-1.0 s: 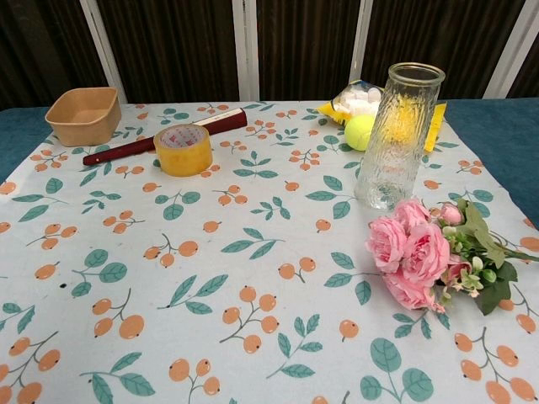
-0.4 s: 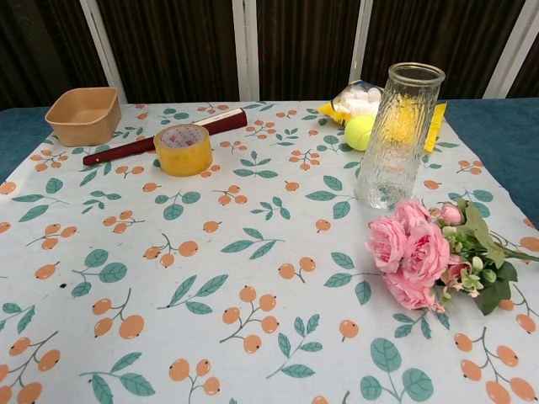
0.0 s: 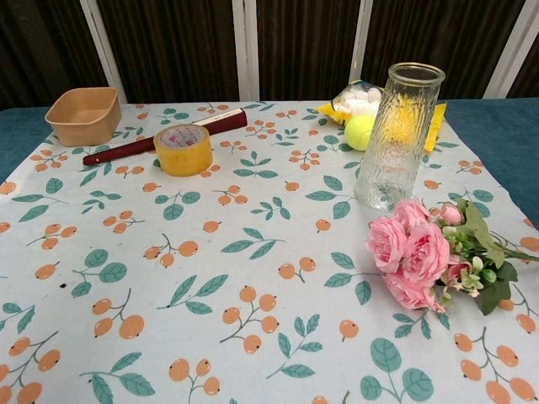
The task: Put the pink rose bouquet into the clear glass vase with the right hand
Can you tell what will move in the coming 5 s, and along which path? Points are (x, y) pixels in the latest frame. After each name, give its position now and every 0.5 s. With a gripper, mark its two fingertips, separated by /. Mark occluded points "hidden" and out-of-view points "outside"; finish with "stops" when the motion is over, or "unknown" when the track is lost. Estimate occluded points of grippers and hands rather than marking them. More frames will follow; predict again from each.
pink rose bouquet: (446, 255) (446, 255) (446, 255) (463, 266) (495, 122) hidden hidden (451, 3) (456, 4) (458, 5) (448, 8)
robot gripper with orange fingertips: outside (440, 177)/(515, 287) (387, 197)/(446, 292) (425, 252)/(438, 285) (480, 130)/(488, 147) outside outside outside outside outside outside

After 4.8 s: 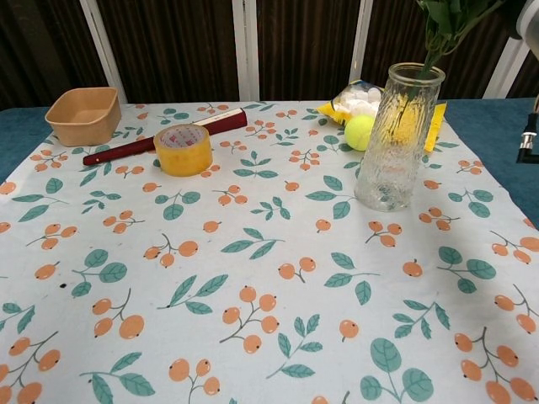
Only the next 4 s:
pink rose bouquet: (453, 7) (440, 10) (434, 16) (429, 23) (430, 24) (440, 13) (437, 18) (432, 34) (432, 40)
robot gripper with orange fingertips: outside outside outside (410, 2)/(401, 1) (400, 7)/(391, 3) outside (434, 3)/(428, 0) (424, 16)/(420, 41) (440, 43)/(442, 94)

